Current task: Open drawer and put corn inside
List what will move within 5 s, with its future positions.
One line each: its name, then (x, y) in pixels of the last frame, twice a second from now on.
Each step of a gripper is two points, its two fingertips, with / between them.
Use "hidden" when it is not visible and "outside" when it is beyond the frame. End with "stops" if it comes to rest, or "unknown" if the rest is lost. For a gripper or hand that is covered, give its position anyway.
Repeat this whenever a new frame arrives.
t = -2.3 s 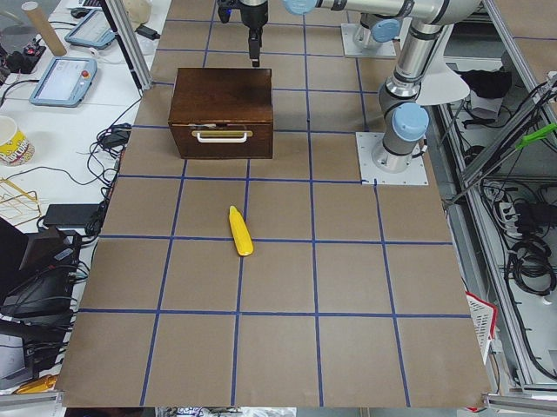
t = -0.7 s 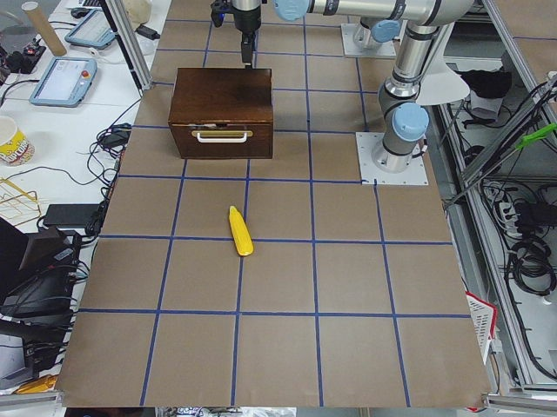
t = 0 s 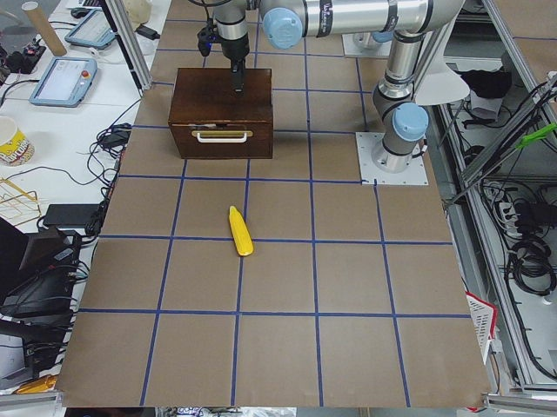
robot's left gripper: (242, 92)/(244, 73) (236, 120)/(238, 97) (228, 143)/(231, 119) (223, 156)/(225, 131) (219, 159)/(220, 134) (219, 160)/(220, 135) (224, 162)/(224, 138) (225, 163)/(224, 139) (227, 163)/(226, 139) (225, 164)/(225, 141) (223, 166)/(224, 143)

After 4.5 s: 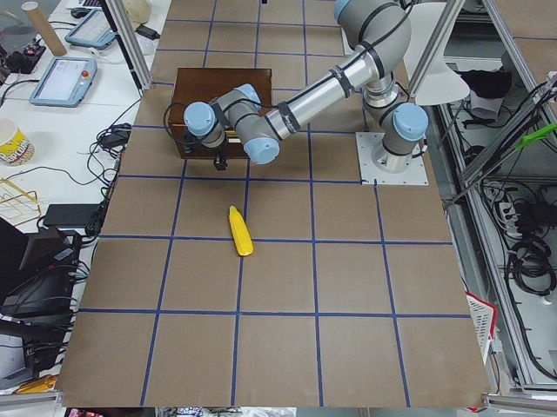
wooden drawer with white handle: (222, 138) (222, 139) (222, 140) (222, 142) (222, 144) (222, 146) stops
robot's left gripper: (225, 164)/(225, 141) (223, 166)/(224, 143) (222, 170)/(223, 146) (222, 173)/(222, 149) (223, 180)/(223, 156) (223, 184)/(223, 160) (224, 188)/(224, 164) (224, 189)/(224, 165) (224, 190)/(224, 166) (225, 194)/(225, 169) (225, 195)/(225, 170)

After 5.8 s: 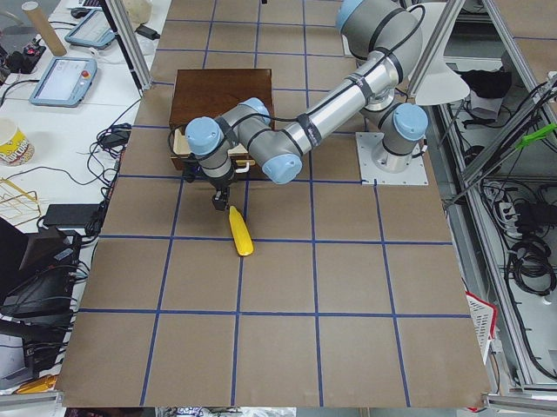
yellow corn cob: (240, 231) (240, 231) (240, 231) (240, 231) (240, 231) (240, 231) (238, 229) (235, 227) (232, 223) (218, 196) (219, 170)
robot's left gripper: (227, 206)/(234, 182) (232, 220)/(245, 197) (232, 233)/(252, 216) (233, 235)/(256, 223) (231, 238)/(255, 229) (231, 238)/(251, 232) (236, 237)/(244, 235) (236, 236)/(243, 234) (228, 229)/(235, 226) (217, 198)/(223, 195) (214, 163)/(218, 158)

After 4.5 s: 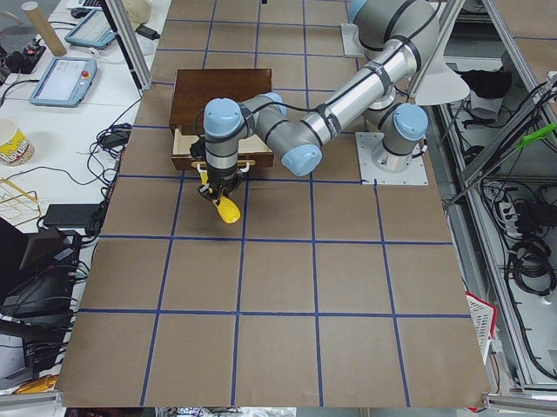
yellow corn cob: (218, 197) (219, 171) (219, 145) (221, 134) (225, 135) (227, 138) (227, 142) (229, 148) stops
robot's left gripper: (217, 200)/(224, 196) (214, 164)/(218, 159) (220, 142)/(222, 137) (227, 137)/(228, 132) (233, 139)/(233, 134) (233, 142)/(233, 137) (233, 144)/(233, 138) (231, 145)/(231, 125) (233, 120)/(233, 100) (246, 75)/(248, 57) (260, 66)/(264, 49)

